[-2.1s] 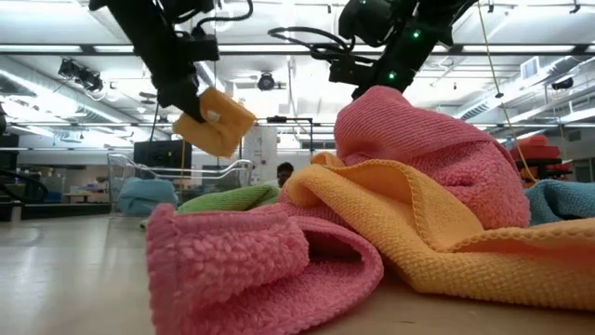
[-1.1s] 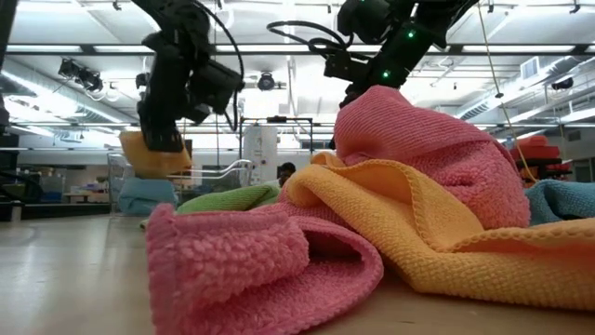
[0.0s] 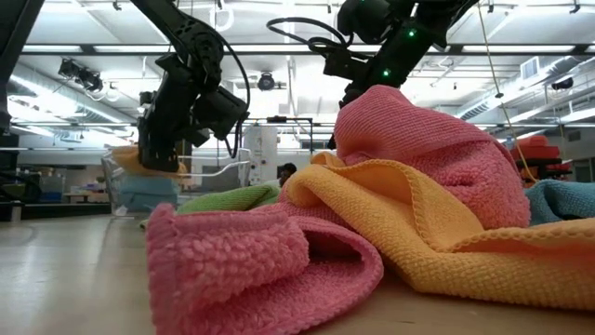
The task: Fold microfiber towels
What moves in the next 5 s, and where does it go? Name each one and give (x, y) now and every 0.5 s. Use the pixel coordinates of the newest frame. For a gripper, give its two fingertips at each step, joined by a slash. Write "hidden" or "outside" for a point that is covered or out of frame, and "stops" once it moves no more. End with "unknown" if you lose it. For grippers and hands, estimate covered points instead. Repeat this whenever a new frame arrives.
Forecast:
folded orange towel: (147, 162) (149, 164) (150, 167) (148, 172) (148, 173) (147, 176) stops
robot's left gripper: (140, 156)/(140, 163) (140, 152)/(139, 165) (143, 154)/(141, 166) (134, 159)/(132, 168) (158, 143)/(160, 147) (140, 175)/(140, 178) (138, 169)/(139, 172) (175, 140)/(176, 140) (180, 149)/(177, 150) (182, 143)/(178, 143) (214, 161)/(213, 163)
robot's right gripper: (329, 146)/(333, 140) (329, 146)/(333, 140) (329, 146)/(333, 141) (333, 149)/(336, 143) (335, 151)/(338, 145) (333, 149)/(337, 144) (333, 149)/(336, 143) (334, 150)/(333, 148) (323, 120)/(316, 128) (304, 96)/(302, 110) (314, 89)/(312, 101)

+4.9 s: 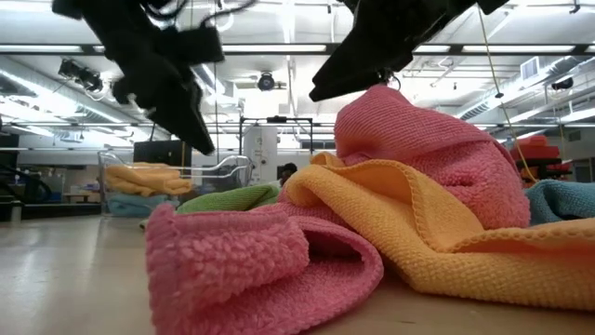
green towel: (229, 206) (229, 206) (229, 205) (232, 184) (239, 166) (242, 153) (239, 155) (236, 163) (239, 162) (246, 157) (256, 137)
robot's left gripper: (212, 152)/(211, 153) (225, 202)/(226, 212) (223, 212)/(223, 214) (240, 135)/(239, 135) (271, 91)/(271, 91) (269, 62)/(269, 63) (255, 53)/(255, 53) (243, 79)/(243, 79) (244, 87)/(243, 87) (241, 90)/(241, 90) (245, 62)/(245, 62)
robot's right gripper: (313, 88)/(311, 100) (325, 96)/(322, 107) (324, 96)/(322, 106) (308, 77)/(304, 81) (295, 70)/(293, 69) (315, 110)/(317, 104) (317, 157)/(313, 151) (304, 166)/(302, 158) (304, 199)/(301, 187) (304, 179)/(304, 178) (301, 48)/(301, 48)

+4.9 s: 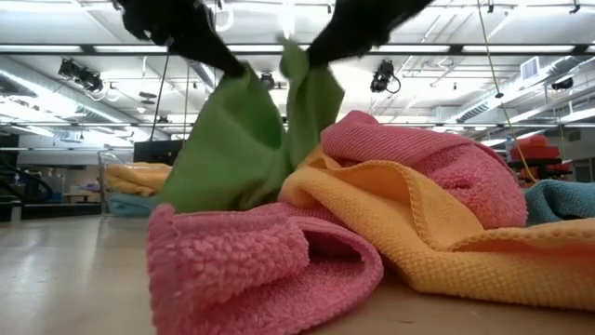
green towel: (254, 145) (274, 85) (286, 38) (308, 82) (329, 135) (329, 145) (322, 143) (318, 142) (319, 144) (324, 154) (320, 156)
robot's left gripper: (244, 72)/(243, 72) outside outside outside (235, 64)/(235, 63) (244, 73)/(245, 72) (249, 67)/(250, 65) (253, 62)/(253, 60) (258, 65)/(258, 62) (260, 74)/(261, 70) (212, 124)/(211, 123)
robot's right gripper: (299, 63)/(299, 64) outside outside outside (325, 52)/(325, 53) (285, 71)/(286, 72) (282, 80)/(283, 81) (282, 81)/(283, 82) (283, 82)/(283, 82) (289, 91)/(289, 92) (286, 98)/(287, 98)

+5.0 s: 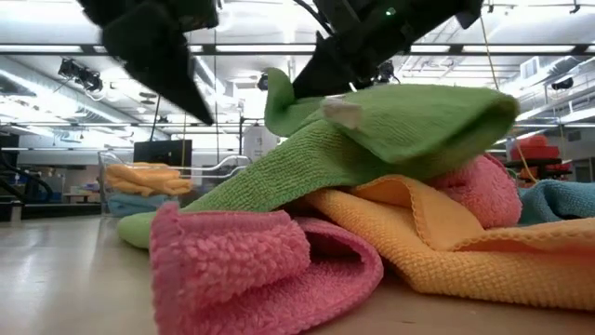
green towel: (320, 156) (282, 162) (271, 175) (270, 177) (270, 178) (270, 178) (265, 170) (255, 160) (255, 165) (255, 169) (255, 171)
robot's left gripper: (212, 124)/(211, 123) (189, 130)/(187, 130) (188, 130)/(186, 131) (182, 132)/(180, 132) (144, 132)/(124, 133) (139, 216)/(108, 233) (160, 183)/(157, 184) (159, 121)/(155, 119) (182, 182)/(181, 182) (176, 146)/(160, 149) (107, 141)/(71, 139)
robot's right gripper: (286, 98)/(287, 98) (253, 97)/(254, 98) (232, 152)/(236, 154) (249, 104)/(260, 118) (291, 81)/(286, 91) (316, 69)/(305, 75) (307, 77)/(302, 84) (308, 77)/(303, 85) (302, 82)/(300, 91) (306, 88)/(304, 95) (304, 87)/(303, 94)

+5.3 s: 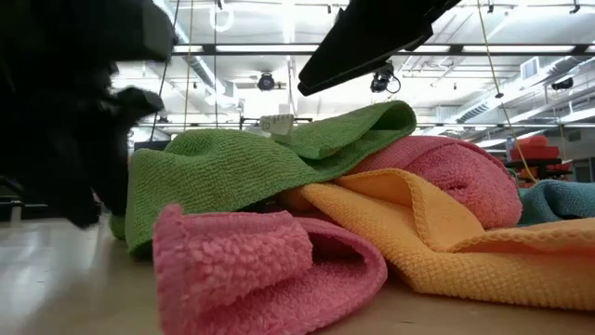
green towel: (256, 172) (256, 174) (256, 174) (242, 173) (204, 181) (200, 211) stops
robot's left gripper: (129, 213)/(99, 224) (174, 217)/(133, 236) (163, 245)/(148, 254) (75, 165)/(71, 165) outside (107, 63)/outside (291, 114)/(276, 124) (333, 120)/(328, 142) (345, 131)/(340, 160) (337, 128)/(335, 156) (326, 119)/(324, 147)
robot's right gripper: (302, 85)/(301, 93) (302, 85)/(301, 92) (301, 84)/(301, 92) (301, 84)/(301, 92) (304, 82)/(302, 92) (324, 62)/(313, 78) (376, 71)/(363, 73) (396, 24)/(379, 33) (393, 21)/(380, 34) (388, 24)/(377, 36) (384, 27)/(374, 39)

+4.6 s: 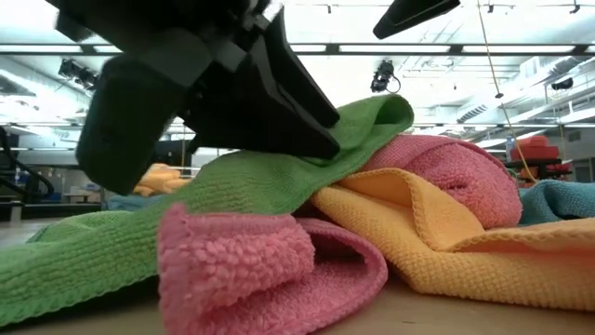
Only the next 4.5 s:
green towel: (200, 209) (200, 211) (200, 211) (211, 191) (221, 170) (191, 167) (152, 202) (150, 221) (147, 224) (147, 195)
robot's left gripper: (331, 117)/(330, 146) (333, 129)/(328, 155) (341, 141)/(340, 157) (333, 156)/(332, 160) (320, 46)/(320, 46) outside outside outside outside outside
robot's right gripper: (388, 24)/(377, 37) (384, 27)/(374, 39) (382, 28)/(373, 40) (382, 28)/(373, 40) (382, 28)/(373, 40) (381, 27)/(373, 40) (381, 27)/(373, 40) (381, 26)/(372, 39) (381, 26)/(372, 39) (362, 6)/(357, 25)

